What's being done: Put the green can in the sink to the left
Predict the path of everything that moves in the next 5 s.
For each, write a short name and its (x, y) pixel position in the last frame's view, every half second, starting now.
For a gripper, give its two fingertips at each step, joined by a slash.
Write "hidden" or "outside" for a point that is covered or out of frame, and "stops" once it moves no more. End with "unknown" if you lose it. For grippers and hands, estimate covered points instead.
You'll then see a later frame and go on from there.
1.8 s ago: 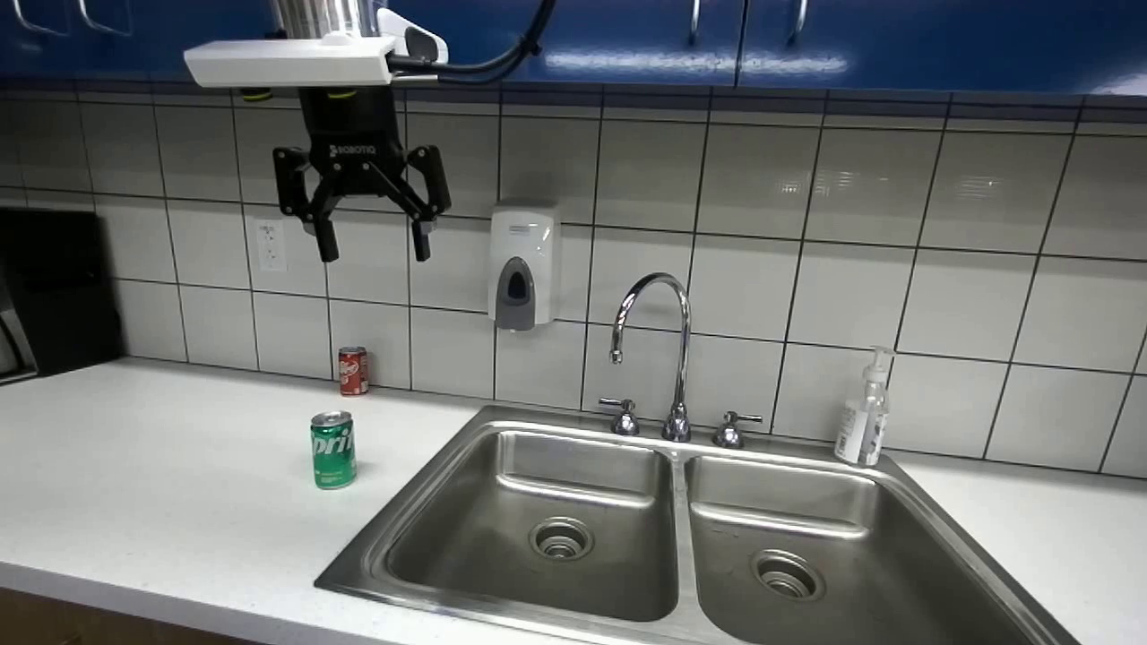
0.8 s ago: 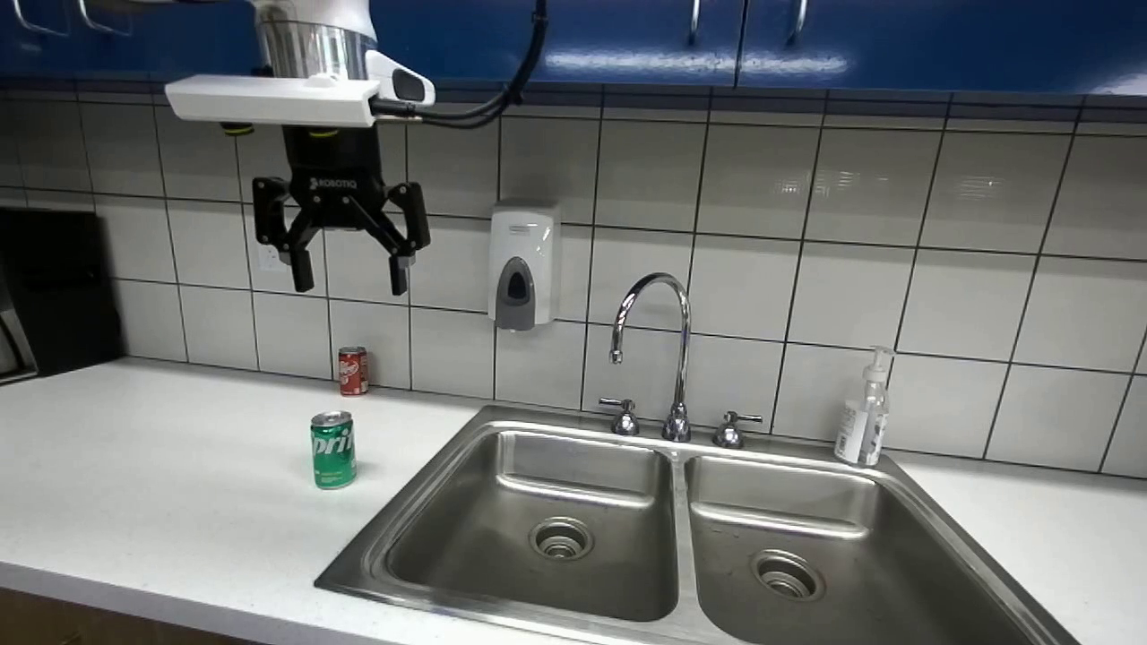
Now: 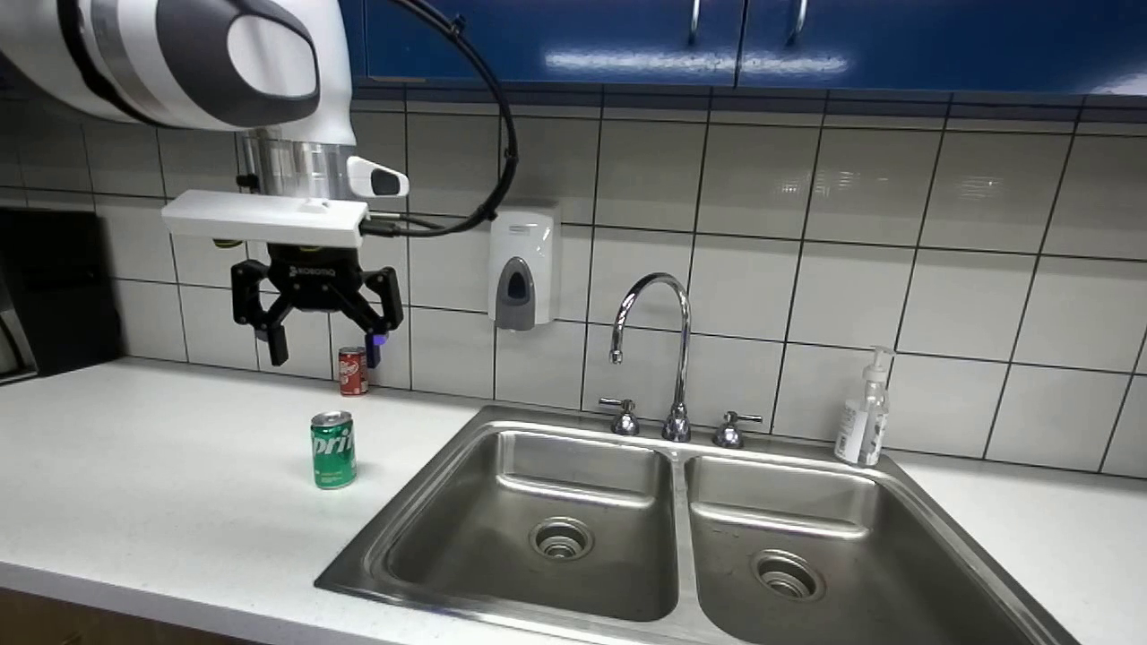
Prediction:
gripper: (372, 363)/(285, 363) (356, 384)/(273, 385) (351, 412)/(271, 418) (351, 443)/(273, 452) (352, 455)/(278, 465) (358, 453)/(290, 462) (368, 448)/(305, 457) (365, 445)/(305, 455) (360, 447)/(317, 454) stops

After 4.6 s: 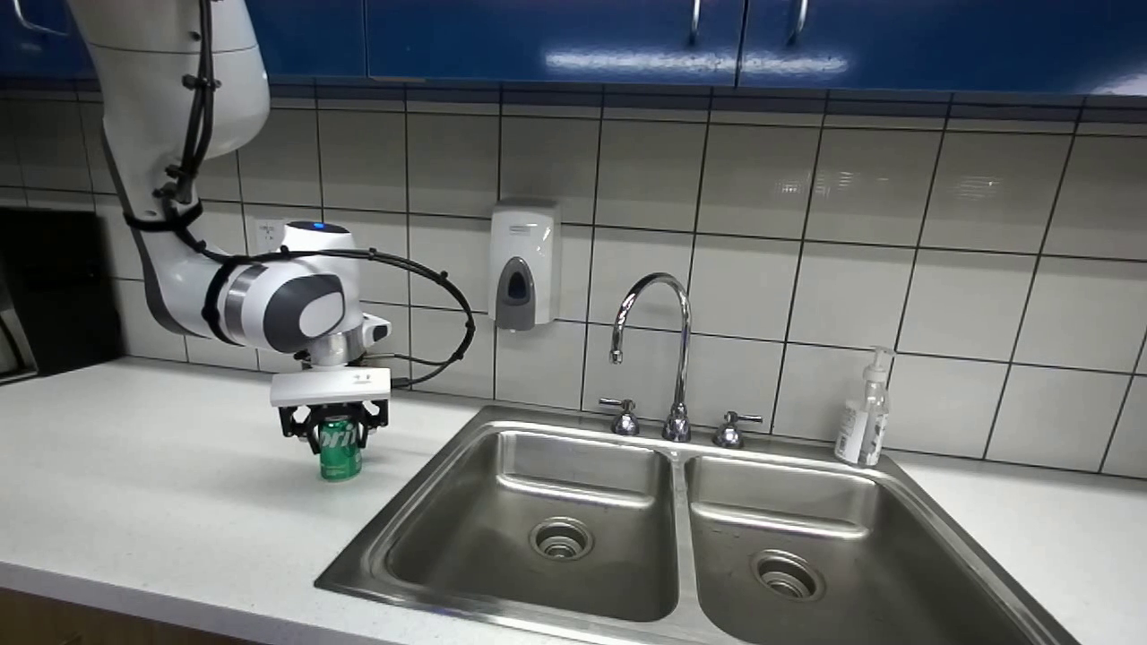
green Sprite can: (339, 444) (344, 432) (349, 419) (361, 407) (384, 398) (413, 399) (442, 405) (470, 412) (486, 429) (499, 447) (509, 469)
gripper: (360, 447)/(317, 454) (362, 442)/(319, 448) (369, 424)/(326, 428) (381, 412)/(339, 415) (406, 402)/(364, 405) (434, 402)/(392, 404) (465, 408)/(423, 411) (491, 416)/(448, 418) (516, 427)/(474, 428) (526, 447)/(482, 448) (530, 474)/(487, 474)

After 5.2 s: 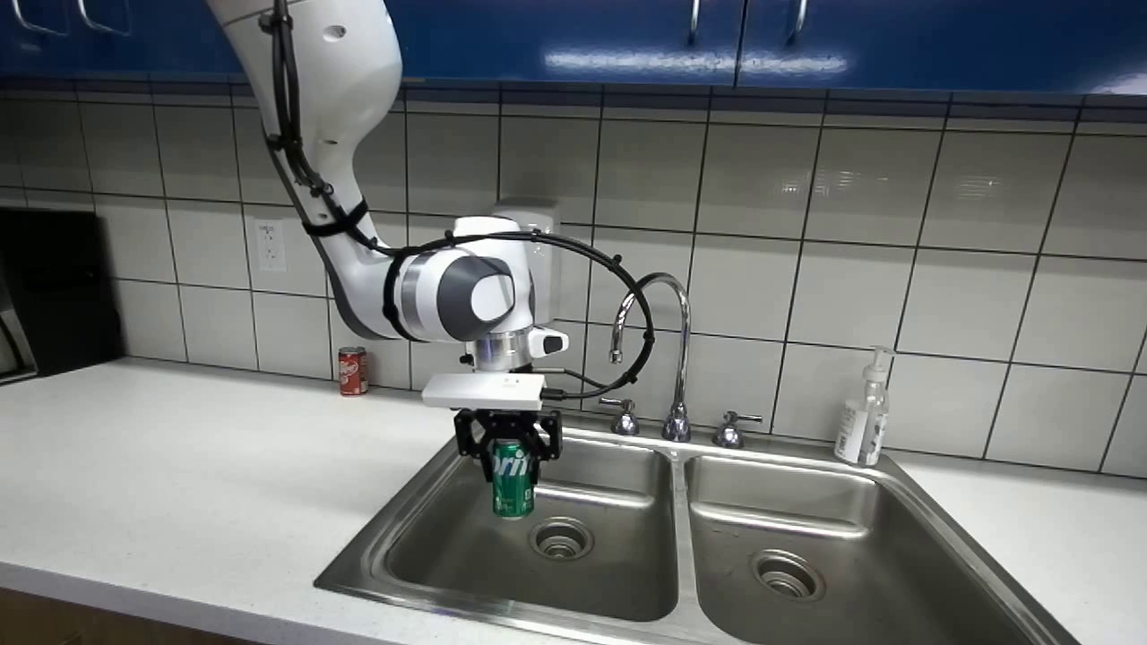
green Sprite can: (513, 478) (524, 507) (532, 527) (534, 540) (538, 546) (543, 551) stops
gripper: (535, 483)/(492, 483) (547, 511)/(504, 511) (554, 530)/(511, 530) (555, 544)/(513, 544) (558, 550)/(518, 548) (563, 559)/(523, 556) (566, 558)/(527, 555) (569, 557)/(525, 554) (575, 553)/(520, 549) (579, 529)/(524, 526) (579, 484)/(526, 483)

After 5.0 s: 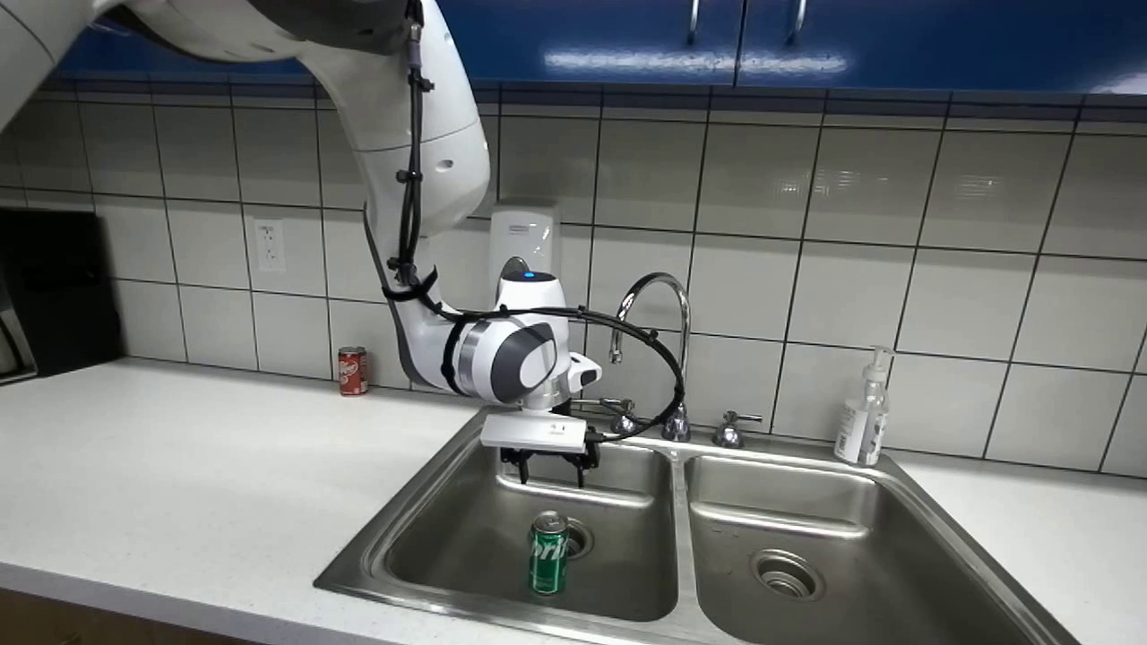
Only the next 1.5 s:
gripper: (579, 484)/(526, 483) (563, 454)/(508, 454) (536, 434)/(477, 437) (497, 429)/(433, 434)

